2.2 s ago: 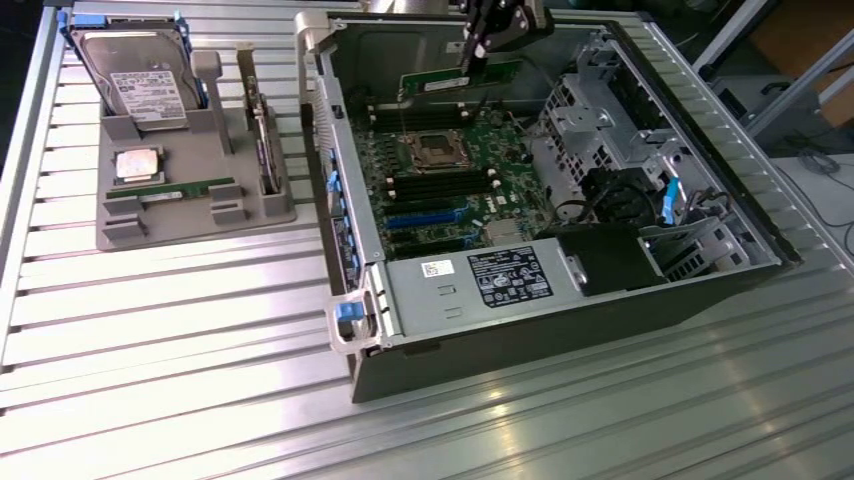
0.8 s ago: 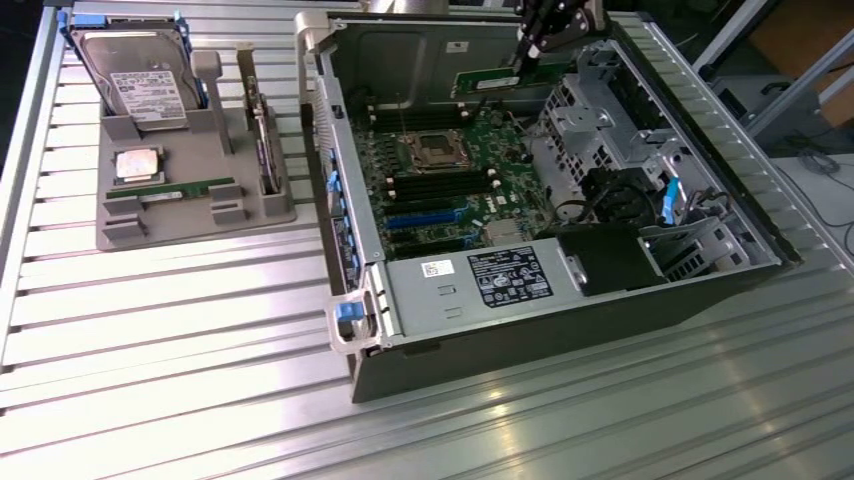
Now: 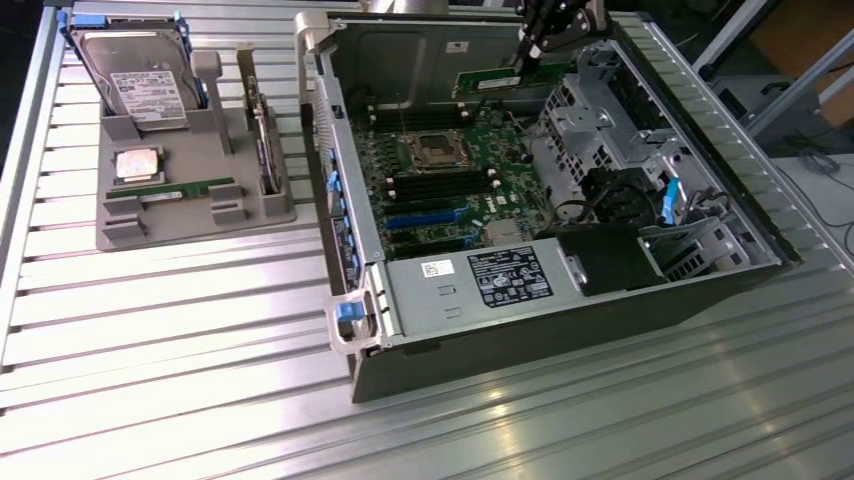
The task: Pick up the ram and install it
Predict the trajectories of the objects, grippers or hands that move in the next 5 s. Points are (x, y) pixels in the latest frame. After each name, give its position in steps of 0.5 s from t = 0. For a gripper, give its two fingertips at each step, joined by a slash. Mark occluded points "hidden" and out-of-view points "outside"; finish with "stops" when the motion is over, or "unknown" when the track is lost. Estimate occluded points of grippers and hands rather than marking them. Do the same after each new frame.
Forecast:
green RAM stick: (515, 77) (512, 80) (509, 83) (507, 87) (505, 92) (503, 96) (500, 101) (497, 105) (494, 110) (490, 116) (488, 121)
black robot gripper: (526, 75)/(523, 68) (523, 78)/(520, 72) (520, 82)/(517, 75) (518, 86)/(515, 79) (516, 90)/(514, 83) (515, 93)/(512, 87) (512, 98)/(509, 91) (509, 102)/(506, 95) (506, 108)/(503, 101) (502, 114)/(500, 108) (499, 119)/(496, 112)

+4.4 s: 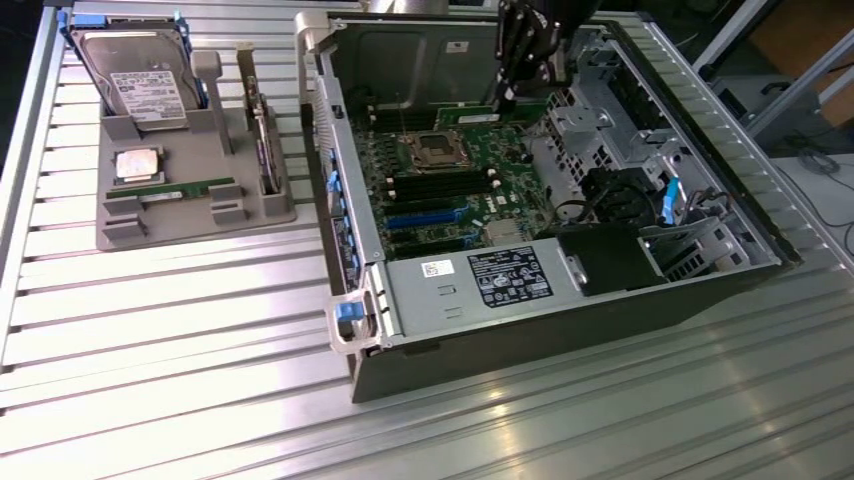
green RAM stick: (491, 115) (488, 120) (485, 125) (482, 131) (479, 137) (476, 143) (473, 148) (470, 153) (466, 158) (464, 162) (461, 166)
black robot gripper: (503, 113)/(500, 107) (500, 118)/(497, 111) (496, 123)/(494, 116) (493, 128)/(491, 121) (491, 134)/(488, 127) (488, 140)/(486, 133) (484, 145)/(482, 139) (480, 151)/(477, 144) (476, 156)/(473, 150) (473, 160)/(470, 154) (470, 164)/(467, 157)

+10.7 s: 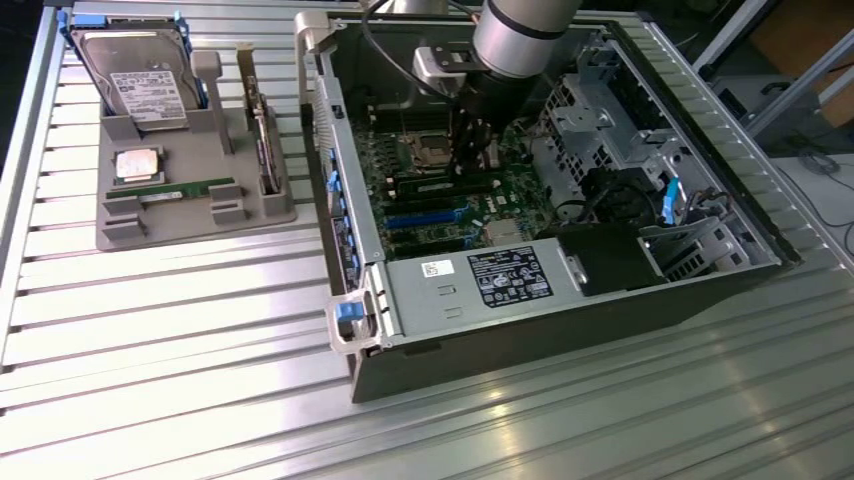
black robot gripper: (454, 183)/(451, 173) (457, 183)/(454, 172) (462, 184)/(458, 172) (470, 183)/(465, 170) (478, 182)/(473, 169) (486, 181)/(480, 168) (487, 179)/(482, 166) (490, 176)/(485, 164) (495, 174)/(492, 164) stops

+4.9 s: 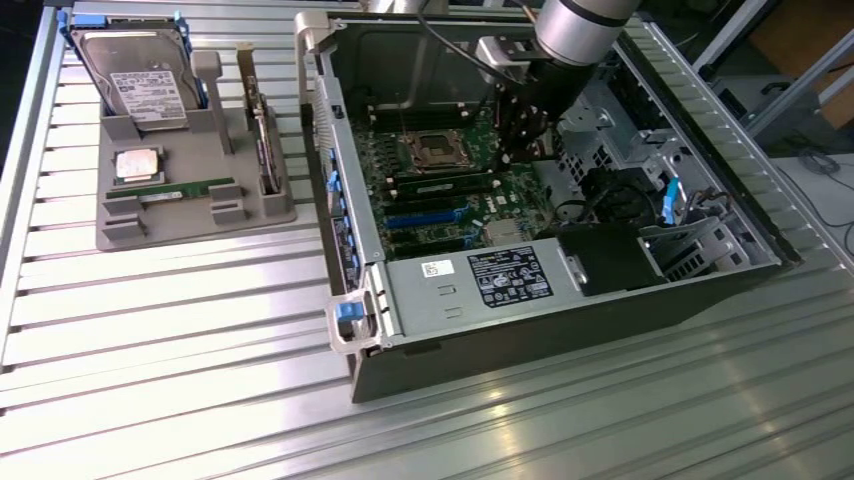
black robot gripper: (499, 171)/(496, 165) (499, 172)/(496, 166) (499, 173)/(496, 168) (498, 175)/(495, 169) (497, 176)/(494, 170) (498, 174)/(495, 168) (500, 169)/(498, 164) (511, 161)/(509, 156) (522, 153)/(519, 148) (533, 145)/(530, 140) (540, 139)/(537, 134)

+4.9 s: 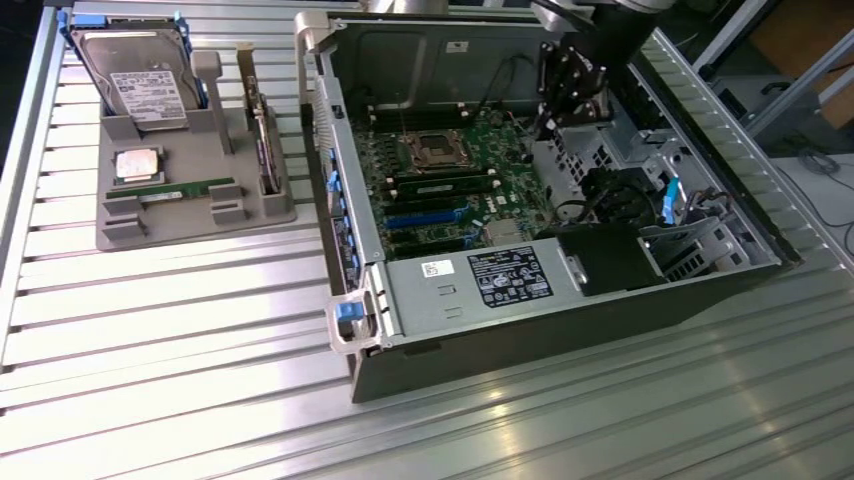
black robot gripper: (542, 139)/(539, 133) (531, 142)/(528, 136) (519, 147)/(517, 141) (507, 160)/(504, 155) (500, 168)/(498, 162) (498, 172)/(495, 167) (495, 176)/(493, 171) (496, 177)/(493, 172) (480, 177)/(477, 171) (460, 179)/(458, 173) (445, 181)/(442, 176)

